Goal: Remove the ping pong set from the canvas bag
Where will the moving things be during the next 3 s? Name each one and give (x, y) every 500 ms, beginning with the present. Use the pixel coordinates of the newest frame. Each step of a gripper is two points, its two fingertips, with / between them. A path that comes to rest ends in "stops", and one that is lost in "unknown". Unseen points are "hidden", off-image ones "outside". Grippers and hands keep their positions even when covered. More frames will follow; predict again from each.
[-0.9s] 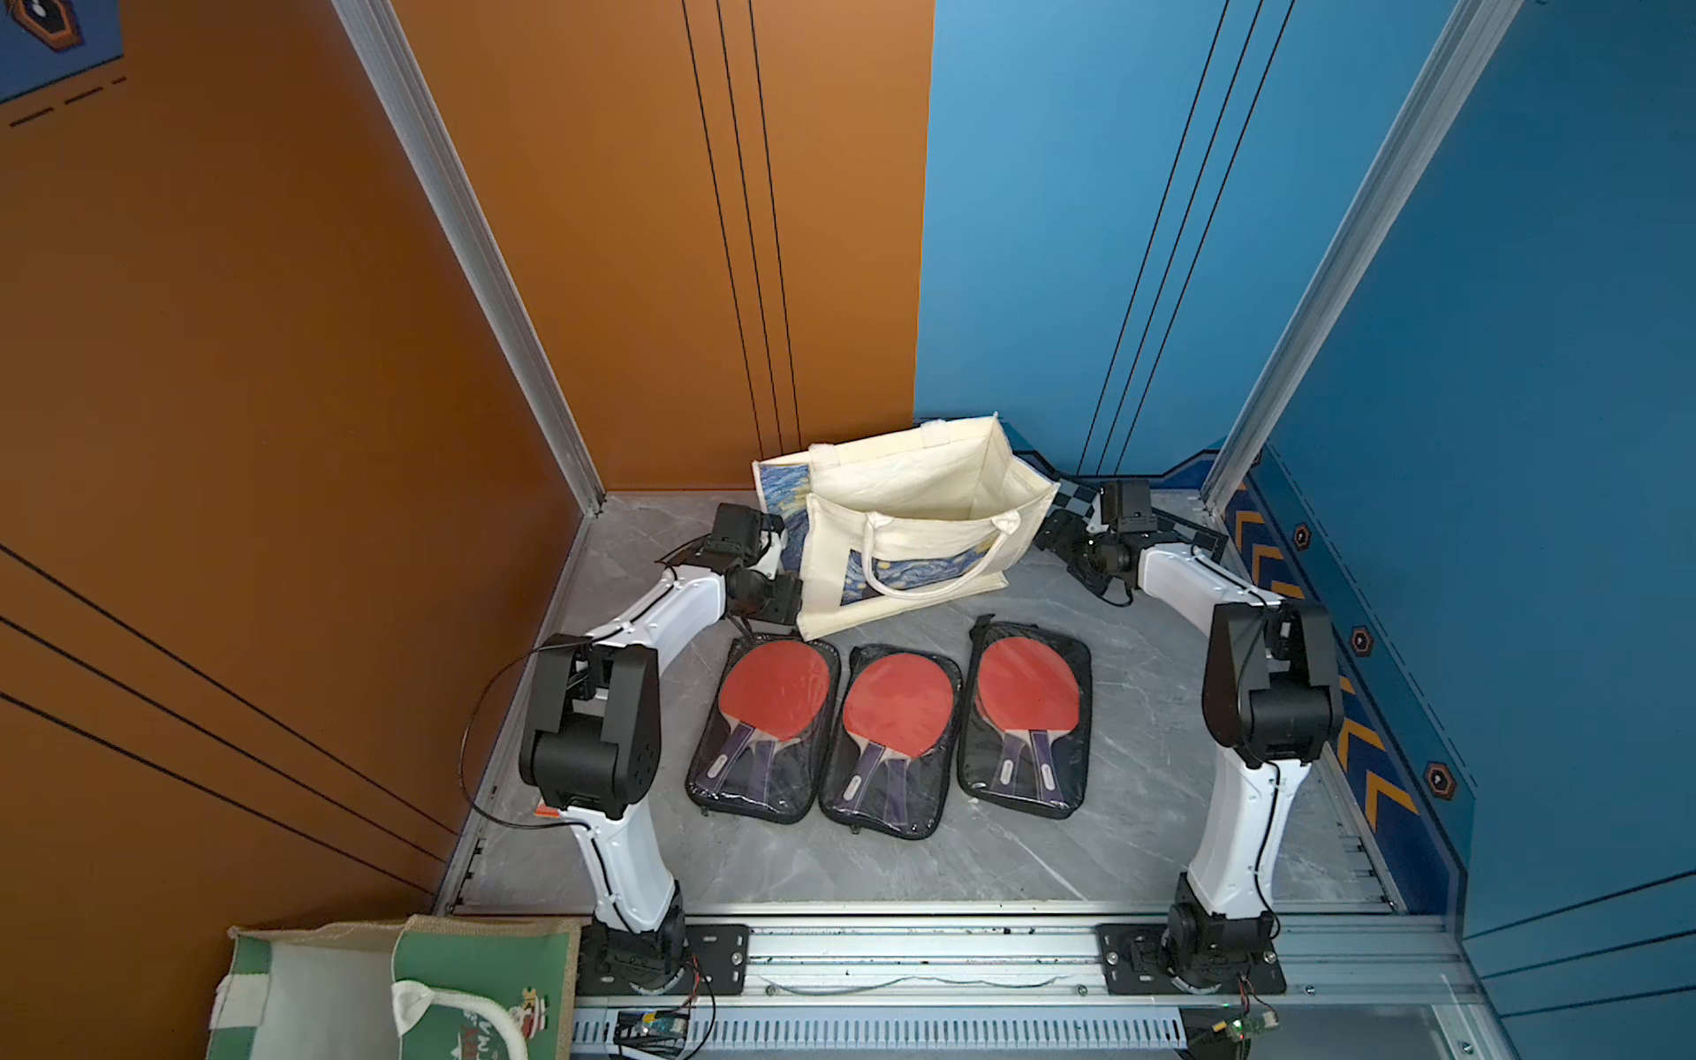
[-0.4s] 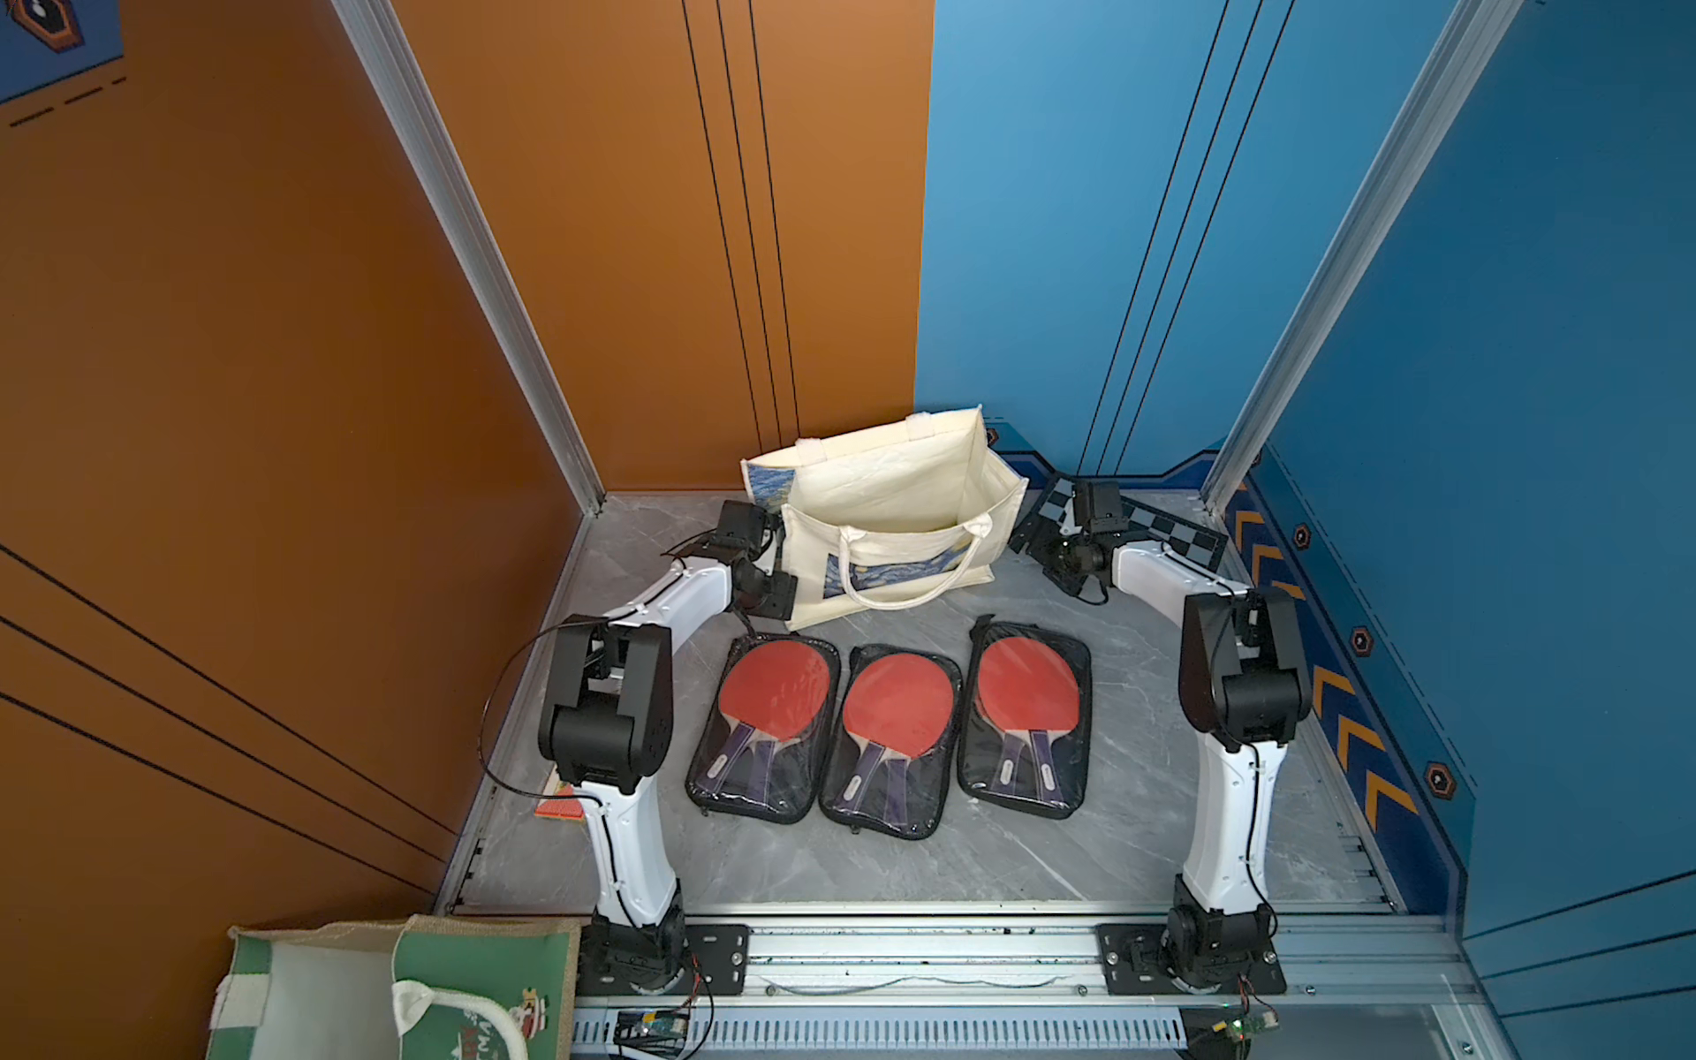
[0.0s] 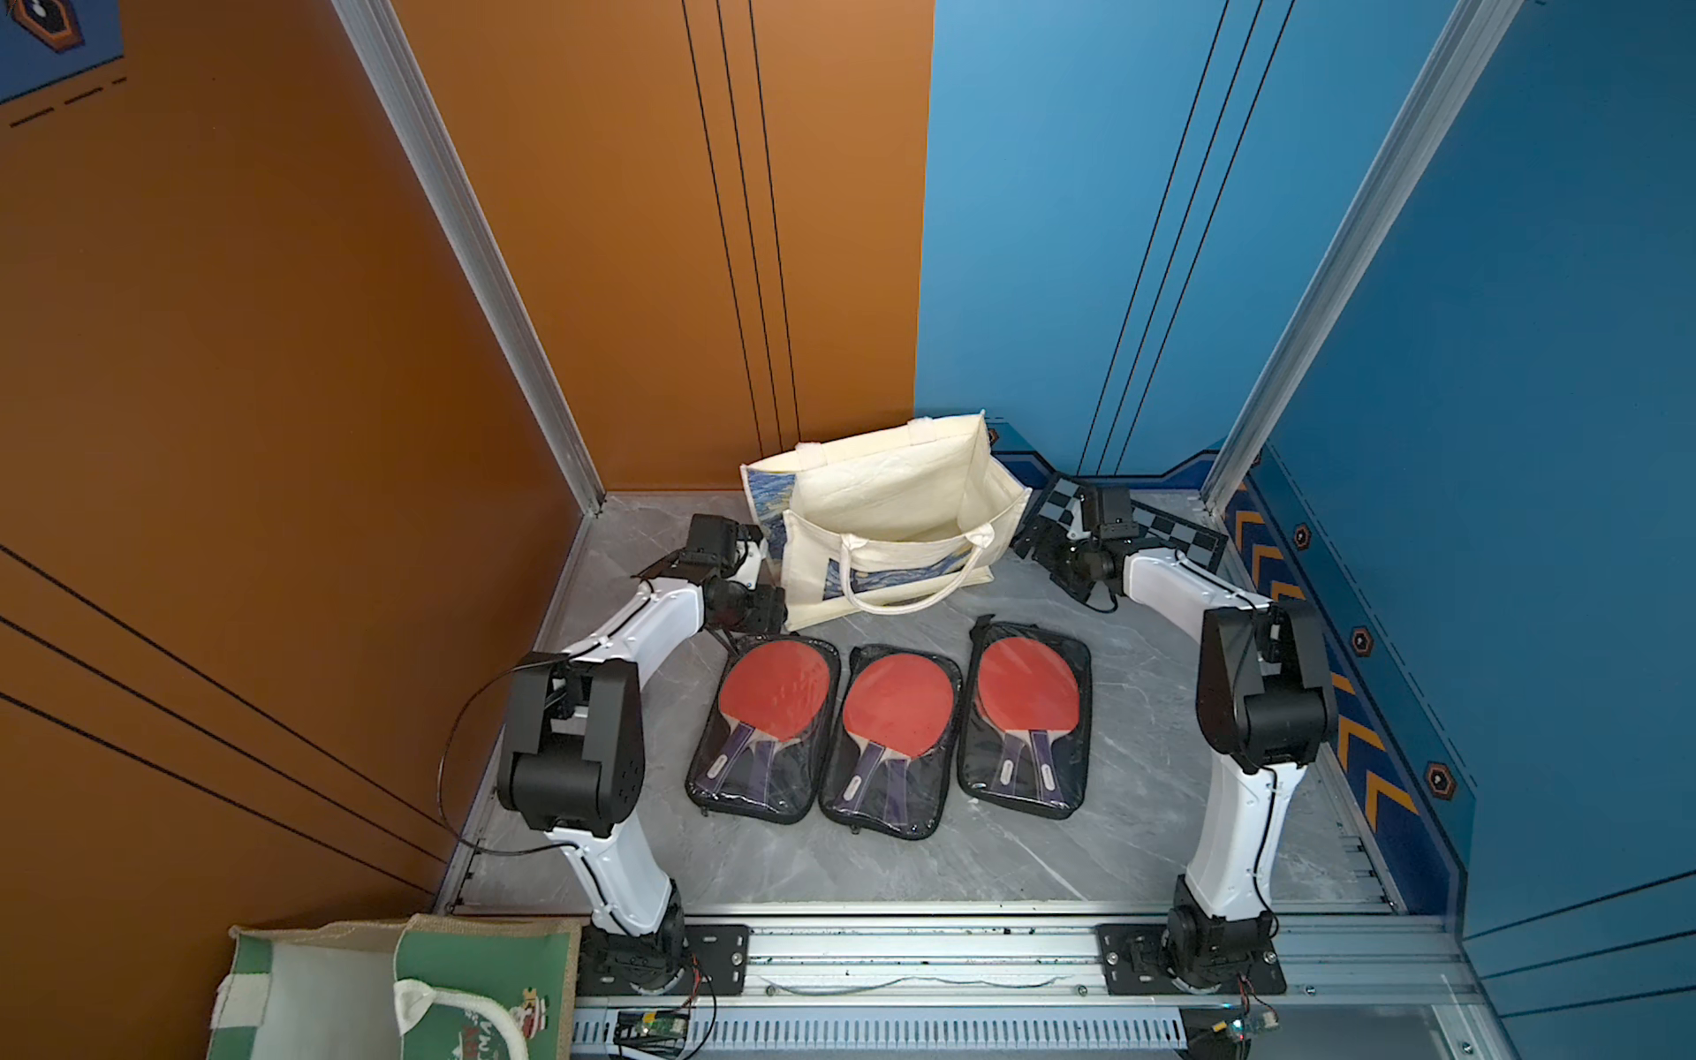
robot's left gripper: (745, 613)/(785, 616) (724, 626)/(766, 627) (681, 635)/(740, 633) stops
robot's right gripper: (1012, 543)/(1053, 575) (1035, 558)/(1085, 586) (1119, 599)/(1187, 616) (1119, 636)/(1186, 648) (1103, 635)/(1168, 644) stops

